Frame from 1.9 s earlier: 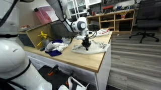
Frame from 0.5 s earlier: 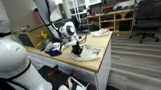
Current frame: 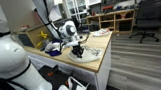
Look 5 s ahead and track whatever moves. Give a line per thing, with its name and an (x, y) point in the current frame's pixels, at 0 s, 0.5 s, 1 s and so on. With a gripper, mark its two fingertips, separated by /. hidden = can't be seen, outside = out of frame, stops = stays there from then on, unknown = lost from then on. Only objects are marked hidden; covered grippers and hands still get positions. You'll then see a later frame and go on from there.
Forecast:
light grey towel: (86, 55) (85, 55) (85, 55) (85, 55) (85, 55) (85, 55) (84, 54) (83, 54) (82, 54) stops
gripper: (81, 58)/(79, 58) (85, 50)/(79, 51) (79, 51)/(77, 51) (75, 52)/(75, 52) (78, 52)/(78, 52) (79, 54)/(79, 54) (78, 54)/(78, 54) (75, 53)/(75, 53) (73, 53)/(73, 53) (75, 51)/(71, 50) (83, 43)/(76, 43)

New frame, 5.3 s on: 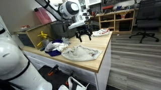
gripper: (90, 40)/(82, 42) (95, 37)/(87, 39) (100, 40)/(91, 42) (101, 43)/(92, 44) (103, 41)/(94, 42) (101, 38)/(92, 39) (101, 38)/(92, 39) (101, 39)/(93, 40) (102, 43)/(93, 44) (103, 47)/(95, 48) (102, 50)/(94, 51)

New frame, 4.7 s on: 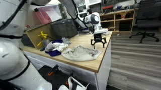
gripper: (104, 48)/(95, 49) (101, 50)/(93, 51) (101, 51)/(93, 51) (103, 50)/(95, 51) (103, 50)/(95, 52) (104, 51)/(96, 52) (102, 53)/(97, 53) (99, 54)/(99, 54) (99, 49)/(99, 49) (97, 47)/(97, 47) (91, 47)/(91, 47)

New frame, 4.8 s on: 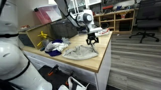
light grey towel: (81, 53) (79, 53) (78, 53) (77, 53) (76, 53) (75, 53) (74, 52) stops
gripper: (93, 47)/(93, 47) (87, 49)/(87, 49) (82, 50)/(82, 50) (79, 49)/(79, 49) (77, 50)/(77, 50) (71, 52)/(71, 52) (68, 50)/(68, 50) (66, 48)/(66, 48) (68, 45)/(64, 46) (75, 39)/(68, 40) (85, 37)/(77, 38)

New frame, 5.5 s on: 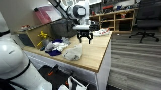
light grey towel: (73, 53) (73, 53) (73, 53) (73, 53) (73, 53) (73, 53) (73, 52) (77, 51) (80, 51) (81, 52) (81, 50)
gripper: (89, 44)/(81, 43) (90, 48)/(82, 46) (88, 53)/(79, 51) (84, 57)/(75, 55) (81, 60)/(74, 57) (79, 59)/(76, 58) (79, 54)/(79, 53) (84, 48)/(83, 48) (89, 46)/(88, 45) (86, 48)/(85, 48) (83, 47)/(82, 47)

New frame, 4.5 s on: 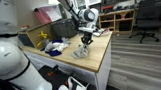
light grey towel: (81, 52) (81, 50) (81, 49) (82, 48) (82, 48) stops
gripper: (85, 48)/(85, 48) (83, 47)/(82, 46) (83, 42)/(82, 41) (84, 42)/(83, 42) (85, 43)/(84, 42) (82, 43)/(82, 43) (82, 43)/(82, 43) (85, 42)/(82, 40) (84, 37)/(79, 35) (87, 36)/(80, 35) (98, 39)/(89, 39)

